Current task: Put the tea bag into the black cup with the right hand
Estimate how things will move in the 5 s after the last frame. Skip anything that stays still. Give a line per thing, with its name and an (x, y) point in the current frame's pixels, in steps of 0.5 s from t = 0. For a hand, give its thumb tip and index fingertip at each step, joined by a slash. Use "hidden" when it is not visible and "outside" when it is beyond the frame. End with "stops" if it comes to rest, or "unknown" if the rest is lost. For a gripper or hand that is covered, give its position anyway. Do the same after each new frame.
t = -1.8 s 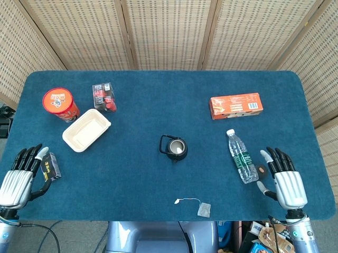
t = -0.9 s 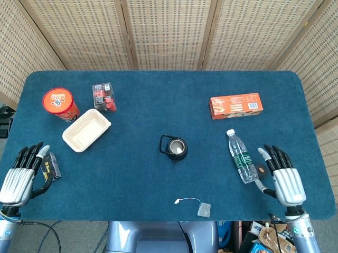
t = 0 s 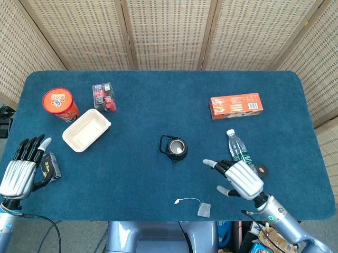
right robot hand: (218, 187)/(203, 161) (205, 195)/(189, 175) (197, 199)/(183, 186) (193, 202)/(182, 193) (189, 205)/(182, 198) (187, 206)/(180, 199) (184, 205)/(178, 199) (182, 204)/(177, 200) (180, 204)/(176, 200) (178, 204)/(175, 201) (177, 203)/(175, 201)

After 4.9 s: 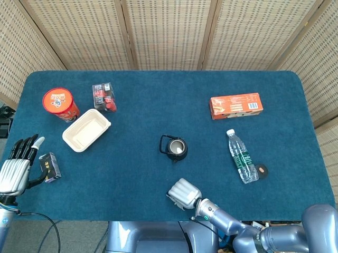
white tea bag with string and tag: (203, 209) (203, 209) (203, 209) (200, 204) (190, 190) (177, 170) (179, 163) (181, 148) (181, 146) (179, 144) (177, 146)
left robot hand: (47, 169)/(44, 138) (47, 169)/(44, 138) (47, 169)/(44, 138) (50, 170)/(47, 139) (53, 171)/(52, 140) (53, 171)/(52, 139) (53, 170)/(51, 139) stops
right robot hand: (177, 203)/(175, 201) (176, 203)/(175, 201) (176, 201)/(175, 199) (175, 188)/(174, 187) (178, 175)/(176, 174) (178, 163)/(176, 161) (178, 151)/(176, 149) (183, 139)/(181, 137) (182, 138)/(181, 136) (183, 141)/(181, 139) (183, 146)/(182, 144)

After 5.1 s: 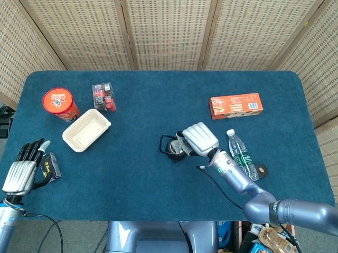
right robot hand: (183, 147)/(182, 144) (182, 153)/(181, 150) (181, 158)/(181, 151) (180, 161)/(180, 150) (180, 165)/(178, 147) (183, 157)/(178, 148) (187, 153)/(179, 147) (187, 154)/(179, 147) (186, 154)/(178, 148) stops

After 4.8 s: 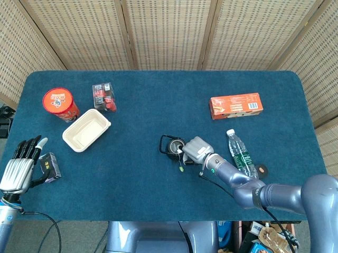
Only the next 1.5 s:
right robot hand: (185, 154)/(177, 151) (188, 151)/(180, 147) (206, 144)/(197, 130) (236, 147)/(241, 124)

